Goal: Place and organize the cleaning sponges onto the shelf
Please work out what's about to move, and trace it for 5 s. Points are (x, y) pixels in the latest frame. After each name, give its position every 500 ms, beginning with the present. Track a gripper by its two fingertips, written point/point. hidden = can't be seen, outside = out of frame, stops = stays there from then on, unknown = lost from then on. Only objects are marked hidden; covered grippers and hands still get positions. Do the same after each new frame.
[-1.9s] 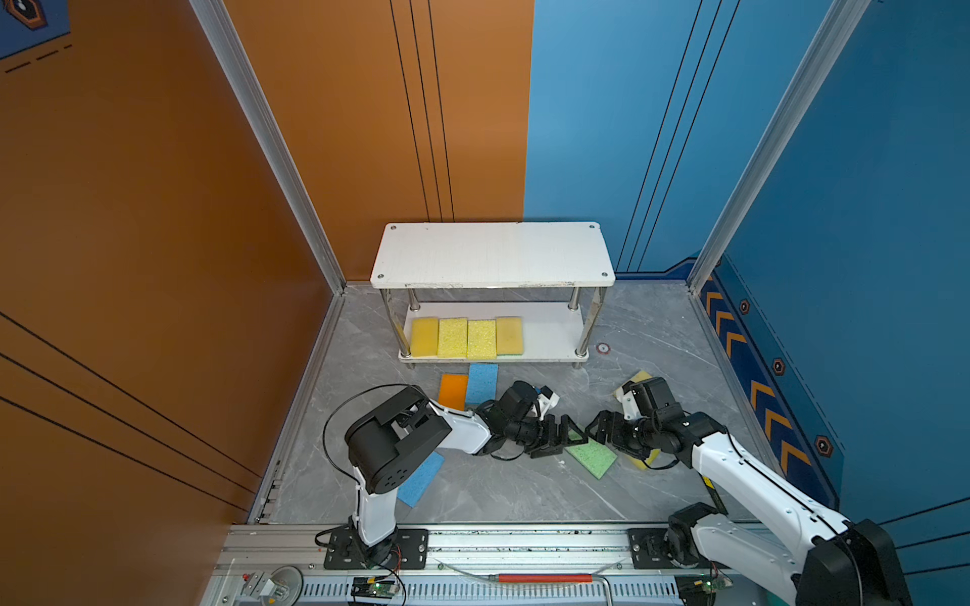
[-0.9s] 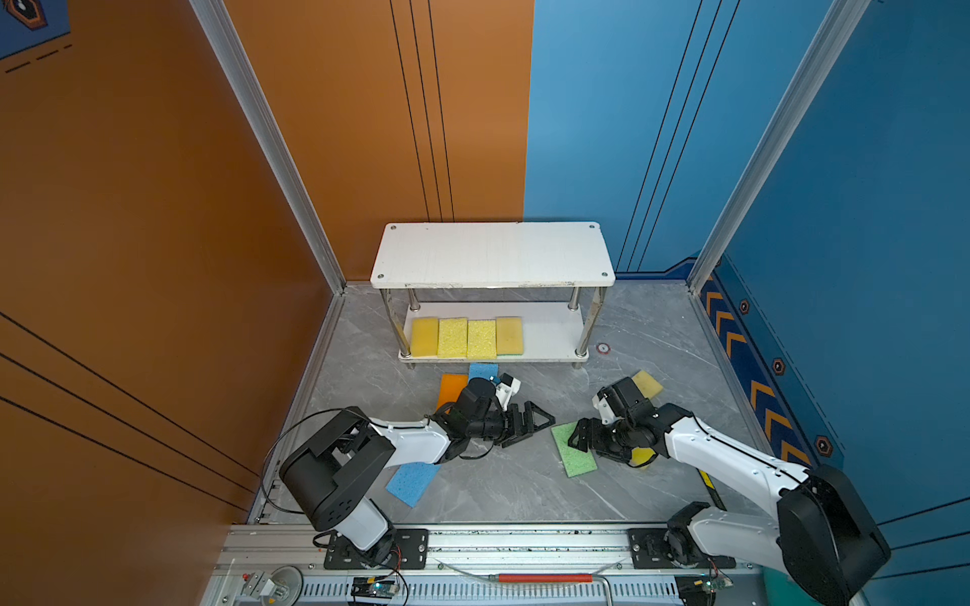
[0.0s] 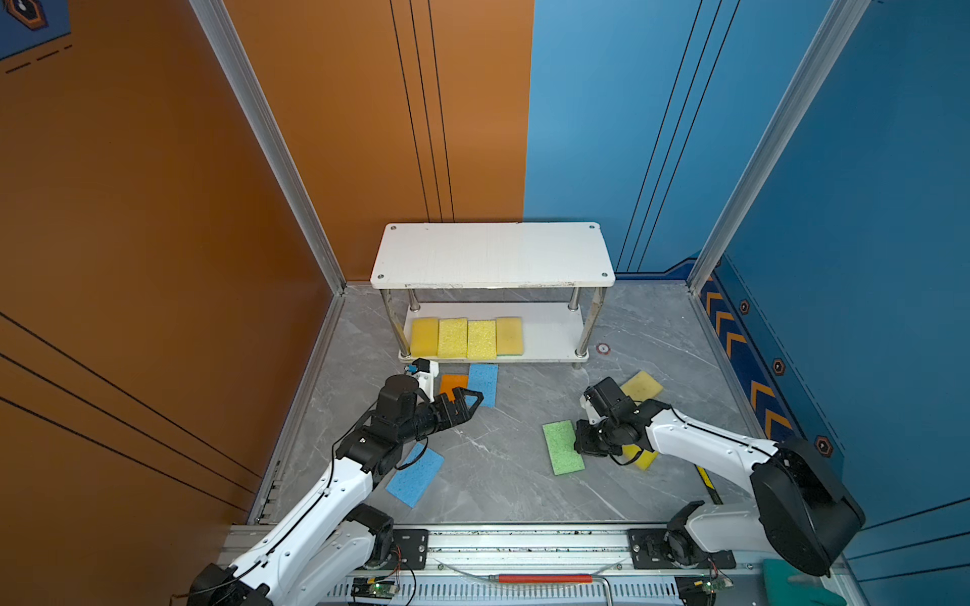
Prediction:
green sponge: (562, 447) (530, 412) (488, 400) (479, 403) (470, 406) (466, 403) (464, 401) (465, 401) (494, 365) (535, 336) (545, 330)
robot's left gripper: (456, 407)/(482, 396) (451, 416)/(468, 402) (456, 405)/(469, 395) (460, 398)/(465, 393) (461, 394)/(462, 393) (457, 392)/(457, 391) (454, 390)/(455, 389) (451, 392)/(455, 387) (417, 382)/(440, 373) (372, 399)/(411, 388) (364, 403)/(406, 394)
robot's right gripper: (575, 447)/(577, 447) (543, 399)/(544, 399) (502, 399)/(502, 399) (486, 405)/(487, 405) (481, 405)/(490, 405) (482, 412)/(491, 412) (482, 418)/(488, 417) (486, 417)/(487, 417) (513, 384)/(514, 384) (548, 358)/(549, 358) (556, 351)/(556, 351)

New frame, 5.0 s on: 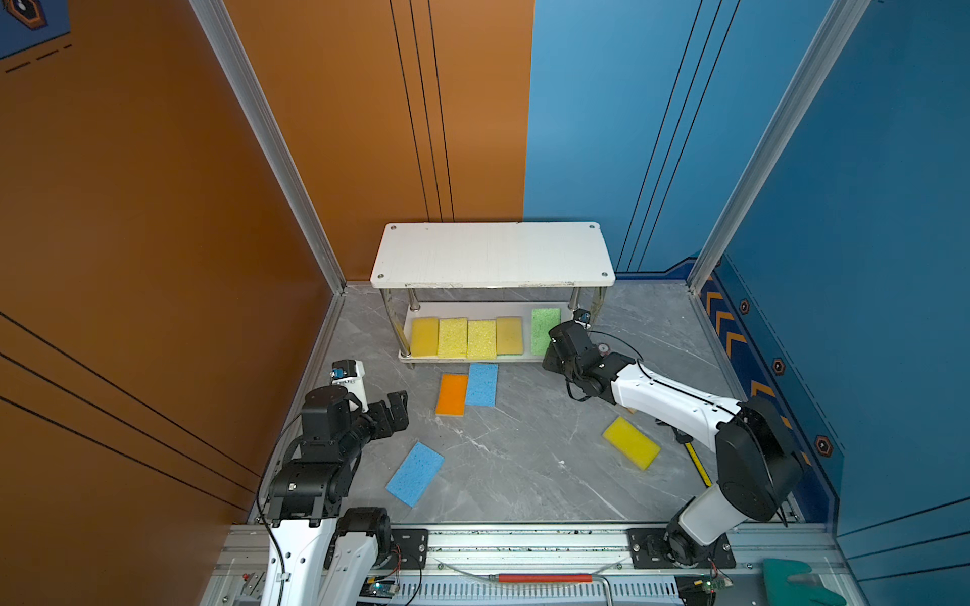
robot's right gripper: (556, 351)/(557, 351) (547, 344)/(548, 344) (548, 344)/(549, 345) (547, 345)/(547, 346) (548, 348)/(550, 349) (545, 349)/(552, 351) (540, 348)/(559, 353) (537, 340)/(557, 347) (532, 336)/(552, 344) (530, 330)/(550, 338) (538, 335)/(558, 341)

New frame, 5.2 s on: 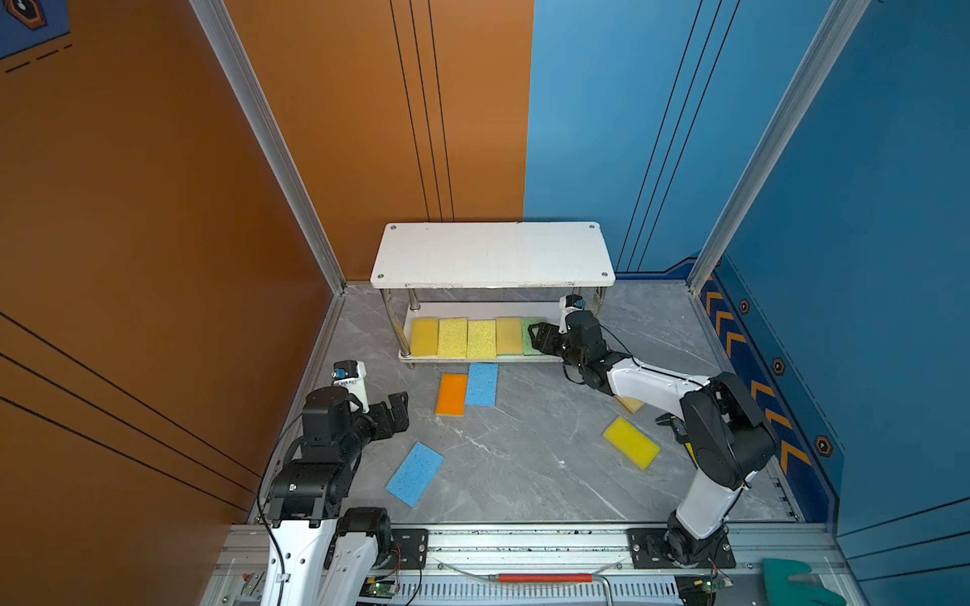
bright yellow sponge: (632, 442) (632, 442) (632, 442) (633, 443) (635, 445) (623, 444) (590, 444) (562, 445) (562, 445) (556, 447) (547, 448)
robot's left gripper: (364, 403)/(407, 395) (364, 403)/(407, 395) (366, 404)/(408, 396) (367, 404)/(409, 397) (367, 404)/(409, 397) (367, 404)/(409, 397) (392, 402)/(430, 396) (449, 427)/(481, 424) (486, 435)/(519, 433) (481, 427)/(512, 424) (475, 427)/(505, 422)
robot's right gripper: (529, 328)/(549, 332) (488, 366)/(502, 367) (561, 425)/(592, 422) (599, 428)/(629, 424) (608, 438)/(626, 435) (617, 437)/(618, 437) (561, 427)/(566, 428) (547, 403)/(574, 409) (562, 435)/(582, 436) (564, 445)/(575, 445) (559, 450)/(565, 450)

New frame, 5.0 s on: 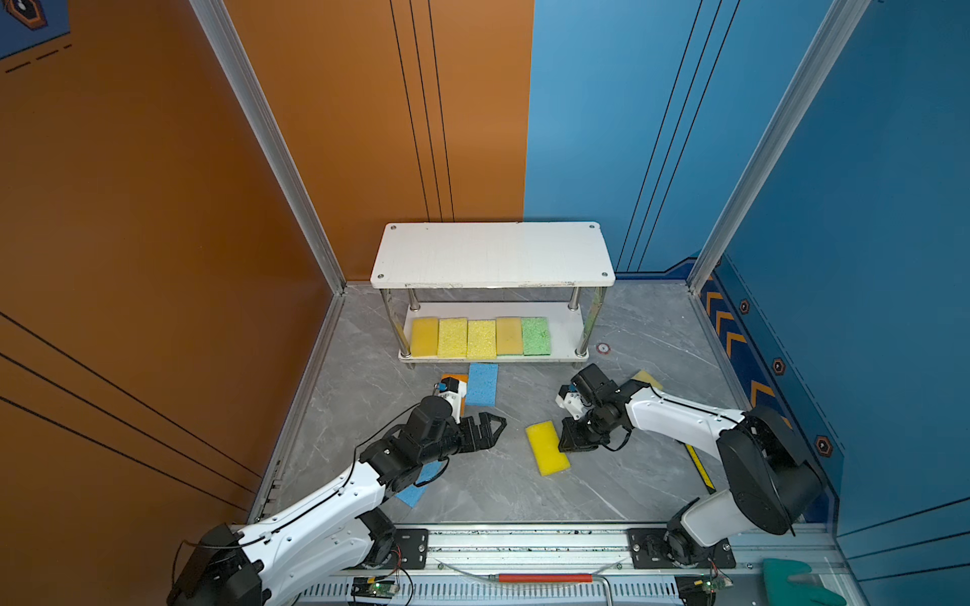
bright yellow sponge: (547, 448) (547, 448) (525, 432) (503, 416) (482, 401) (471, 392) (471, 392) (470, 388) (463, 368) (456, 347) (415, 283)
robot's left gripper: (475, 427)/(505, 422) (471, 429)/(500, 423) (473, 426)/(498, 418) (478, 405)/(491, 400) (474, 395)/(475, 395) (466, 387)/(466, 387) (465, 387)/(466, 387) (464, 388)/(465, 387) (440, 388)/(446, 379) (413, 415)/(438, 401) (379, 401)/(418, 395)
robot's right gripper: (559, 450)/(565, 450) (557, 453)/(560, 452) (543, 433)/(544, 433) (504, 408)/(505, 408) (495, 409)/(501, 409) (490, 411)/(499, 412) (490, 414)/(496, 414) (493, 413)/(493, 413) (501, 405)/(502, 405) (482, 374)/(483, 374) (425, 290)/(426, 290)

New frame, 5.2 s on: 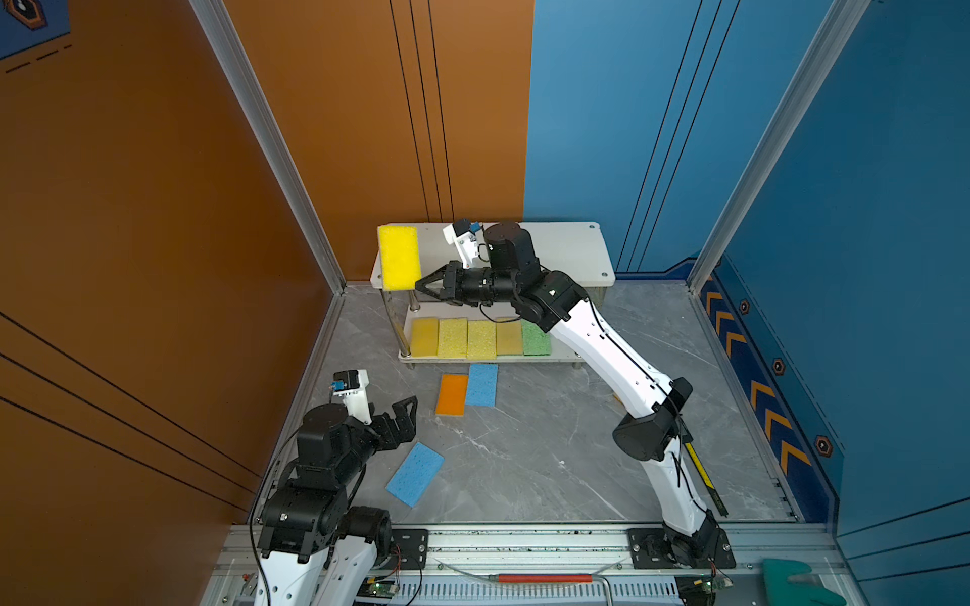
robot's left gripper: (376, 406)/(416, 400) (376, 407)/(416, 402) (377, 407)/(417, 402) (387, 386)/(426, 380) (430, 271)/(462, 264) (447, 249)/(477, 237) (442, 256)/(474, 244) (435, 256)/(469, 245) (425, 254)/(460, 242) (435, 246)/(469, 235) (434, 244)/(469, 233)
robot's right gripper: (418, 285)/(418, 285) (425, 279)/(425, 279) (419, 268)/(429, 275) (437, 284)/(452, 289) (494, 302)/(510, 301) (513, 325)/(530, 324) (519, 328)/(537, 328) stops

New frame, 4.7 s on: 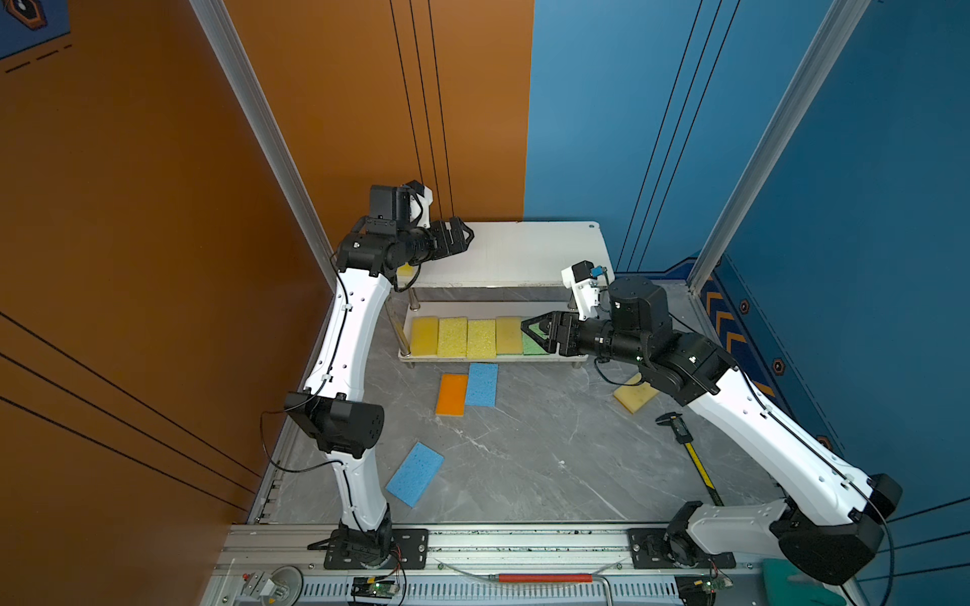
pale tan sponge: (638, 391) (638, 391) (638, 391) (638, 391) (638, 391) (638, 391) (638, 391) (638, 391) (638, 388) (654, 348) (679, 292)
robot's left gripper: (437, 244)/(471, 233) (435, 242)/(470, 231) (420, 231)/(456, 219) (355, 250)/(386, 230) (368, 255)/(396, 235) (377, 260)/(405, 241) (370, 277)/(399, 259) (371, 311)/(403, 297) (395, 347)/(424, 333) (409, 355)/(434, 341) (430, 341)/(448, 333)
robot's right gripper: (523, 325)/(540, 325) (524, 329)/(541, 329) (524, 331)/(541, 331) (520, 334)/(537, 333) (542, 328)/(559, 330) (625, 331)/(643, 342) (642, 378)/(658, 395) (636, 388)/(651, 404) (637, 395)/(641, 398) (666, 360)/(666, 361) (619, 288)/(620, 288)

